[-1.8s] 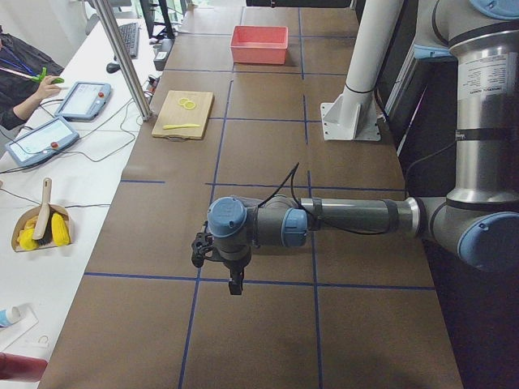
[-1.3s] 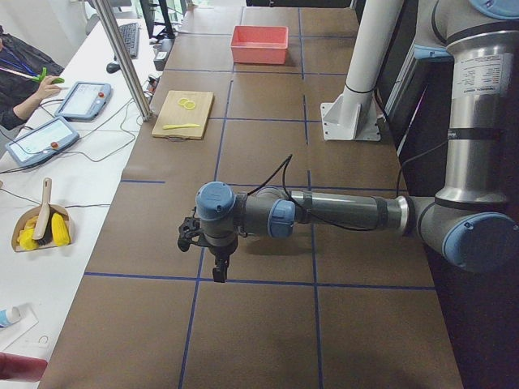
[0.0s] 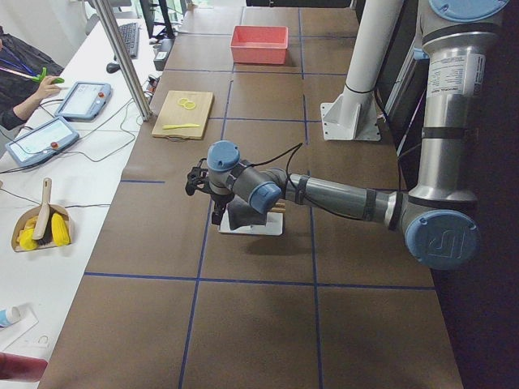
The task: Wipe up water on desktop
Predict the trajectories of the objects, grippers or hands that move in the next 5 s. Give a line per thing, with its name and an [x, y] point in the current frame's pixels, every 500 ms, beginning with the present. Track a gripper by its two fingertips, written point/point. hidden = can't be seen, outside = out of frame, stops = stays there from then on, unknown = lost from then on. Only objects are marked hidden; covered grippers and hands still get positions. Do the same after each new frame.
dark grey cloth: [248, 213] [248, 213] [248, 213] [248, 211] [249, 208] [250, 204] [246, 173] [241, 141] [237, 109] [236, 96] [236, 84]
robot's left gripper: [219, 222]/[226, 199] [230, 217]/[235, 194] [234, 218]/[238, 198] [236, 212]/[237, 205] [237, 206]/[237, 205] [238, 193]/[238, 192] [235, 167]/[235, 166] [232, 131]/[232, 130] [234, 98]/[234, 97] [234, 80]/[234, 79] [236, 68]/[235, 68]
robot's right gripper: [274, 9]/[273, 3] [274, 9]/[273, 3] [274, 9]/[273, 3] [274, 9]/[273, 3] [274, 9]/[273, 3] [273, 9]/[272, 3] [268, 13]/[263, 8] [257, 25]/[247, 21] [254, 39]/[241, 36] [256, 55]/[240, 53] [262, 66]/[245, 63]

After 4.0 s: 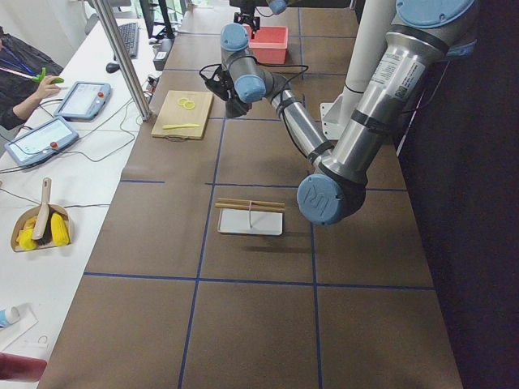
dark grey cloth: [237, 106] [236, 95] [236, 83] [240, 76] [244, 73] [245, 73] hidden hidden hidden hidden hidden
robot's left gripper: [234, 96]/[234, 96] [234, 78]/[234, 78] [236, 68]/[235, 67] [242, 65]/[241, 65] [247, 63]/[247, 62] [248, 62]/[248, 62] [248, 62]/[248, 62] [253, 64]/[244, 59] [259, 80]/[242, 67] [258, 116]/[247, 100] [254, 151]/[253, 134]
robot's right gripper: [254, 40]/[241, 37] [256, 56]/[240, 54] [262, 66]/[245, 64] [266, 70]/[248, 67] [266, 70]/[248, 68] [261, 72]/[253, 71] [257, 71]/[256, 71] [257, 72]/[257, 72] [256, 73]/[256, 73] [251, 72]/[251, 72] [255, 70]/[255, 70]

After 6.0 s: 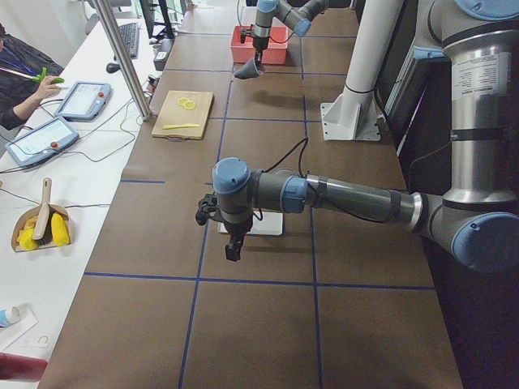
dark grey cloth: [249, 70] [257, 76] [260, 79] [263, 81] [263, 101] [263, 108] [265, 101] [268, 80] [265, 88] [262, 96] [261, 85]
robot's left gripper: [238, 257]/[247, 232] [240, 275]/[249, 247] [240, 276]/[249, 248] [240, 275]/[249, 247] [240, 275]/[249, 248] [240, 276]/[249, 248] [240, 276]/[249, 248] [240, 276]/[249, 248] [241, 279]/[250, 251] stops
robot's right gripper: [258, 72]/[258, 72] [267, 79]/[267, 78] [270, 73]/[270, 73] [271, 78]/[271, 77] [269, 101]/[269, 100] [271, 113]/[271, 112] [274, 97]/[275, 96] [278, 76]/[278, 76] [275, 79]/[275, 79] [268, 98]/[268, 98] [267, 90]/[267, 90]

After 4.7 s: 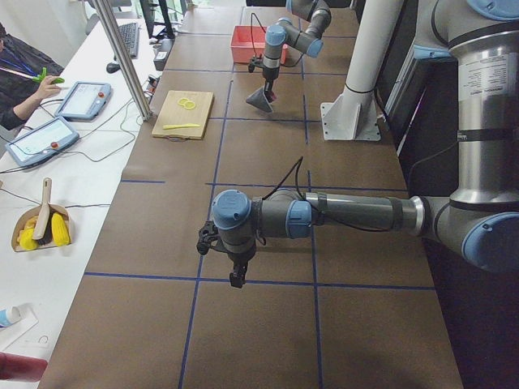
dark grey cloth: [260, 100] [262, 72] [263, 44] [264, 16] [263, 14] [262, 23] [262, 35] [262, 47] stops
robot's right gripper: [269, 98]/[269, 97] [266, 74]/[266, 73] [265, 33]/[265, 33] [272, 12]/[272, 12] [270, 13]/[270, 13] [269, 14]/[269, 11] [269, 13]/[269, 5] [270, 5]/outside [278, 1]/outside stops

